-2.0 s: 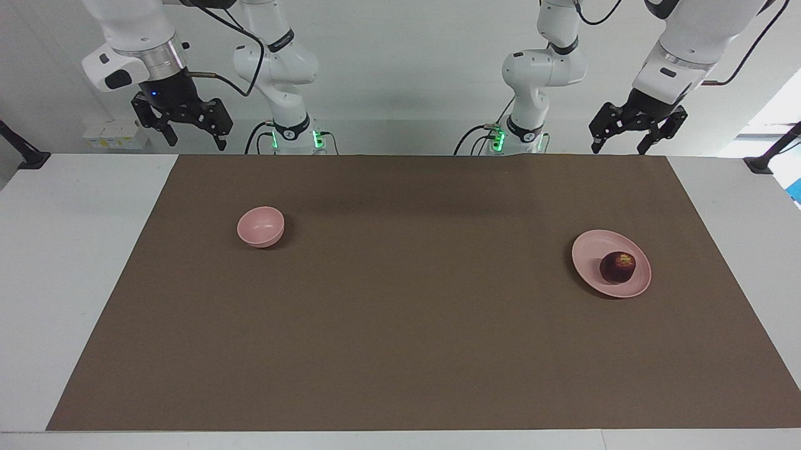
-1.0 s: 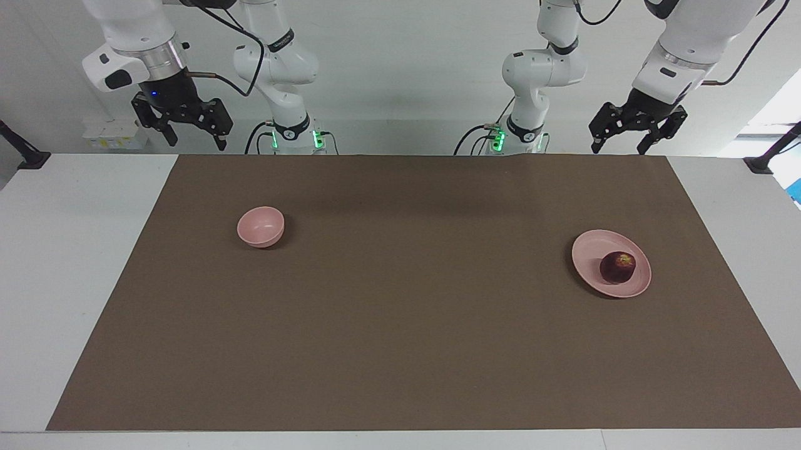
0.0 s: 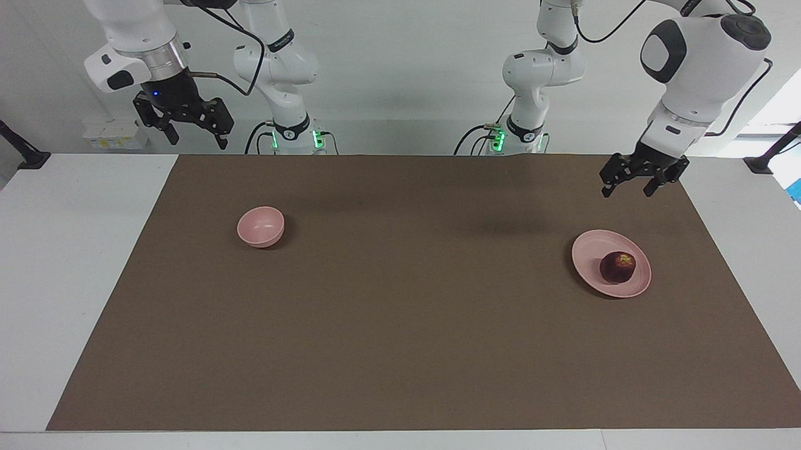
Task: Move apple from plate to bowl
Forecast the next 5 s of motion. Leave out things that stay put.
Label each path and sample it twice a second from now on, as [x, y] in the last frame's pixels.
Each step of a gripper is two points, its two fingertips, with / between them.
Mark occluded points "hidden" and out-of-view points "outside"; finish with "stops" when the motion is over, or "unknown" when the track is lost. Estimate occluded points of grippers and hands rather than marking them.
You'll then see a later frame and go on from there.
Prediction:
dark red apple: [617, 266] [617, 266] [617, 266] [617, 266] [616, 266] [616, 266] [612, 264] [592, 240] [542, 219] [496, 200] [469, 192]
robot's left gripper: [607, 194]/[646, 193] [625, 228]/[661, 227] [615, 259]/[650, 258] [611, 271]/[644, 270] [603, 270]/[636, 269] [608, 271]/[633, 273] [607, 267]/[629, 270] [587, 242]/[608, 243] [540, 224]/[558, 223] [493, 203]/[511, 202] [466, 196]/[482, 194]
robot's right gripper: [177, 141]/[222, 146] [178, 142]/[223, 146] [183, 147]/[228, 150] [219, 175]/[260, 175] [248, 182]/[288, 180] [307, 186]/[345, 183] [362, 189]/[393, 196] [404, 194]/[425, 210] [424, 192]/[438, 216] [435, 186]/[448, 212] [443, 183]/[452, 210]

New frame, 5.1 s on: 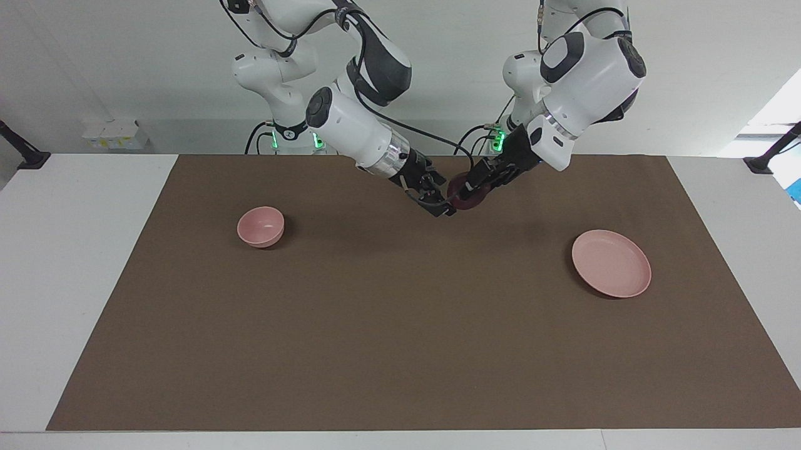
dark red apple: [466, 191] [458, 187] [456, 185] [456, 185] [457, 185] [456, 181] [439, 175] [392, 182] [343, 193] [291, 210] [259, 224]
robot's left gripper: [463, 196]/[479, 194] [453, 190]/[470, 188] [453, 189]/[470, 187] [453, 189]/[470, 187] [453, 188]/[470, 187] [463, 178]/[492, 176] [541, 168]/[576, 166] [587, 161]/[631, 162] [585, 159]/[628, 159] [585, 160]/[627, 160] [581, 164]/[623, 165]
robot's right gripper: [442, 184]/[451, 212] [430, 190]/[436, 220] [441, 182]/[450, 211] [449, 180]/[457, 204] [450, 181]/[458, 203] [446, 182]/[456, 199] [428, 181]/[445, 191] [378, 193]/[402, 193] [331, 200]/[357, 202] [273, 220]/[301, 220] [246, 231]/[273, 232]

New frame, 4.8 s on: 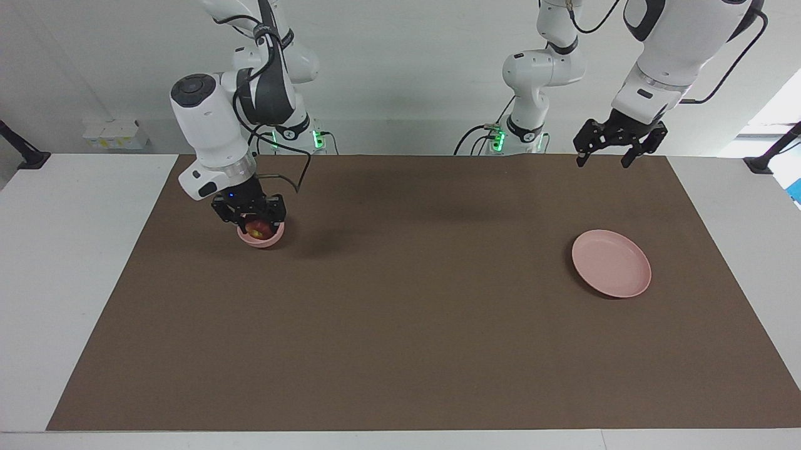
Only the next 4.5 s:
robot's right gripper: [248, 231]/[275, 231] [247, 229]/[271, 230] [248, 231]/[271, 233] [229, 211]/[265, 213] [204, 179]/[245, 181] [188, 142]/[233, 144] [185, 147]/[230, 149] stops

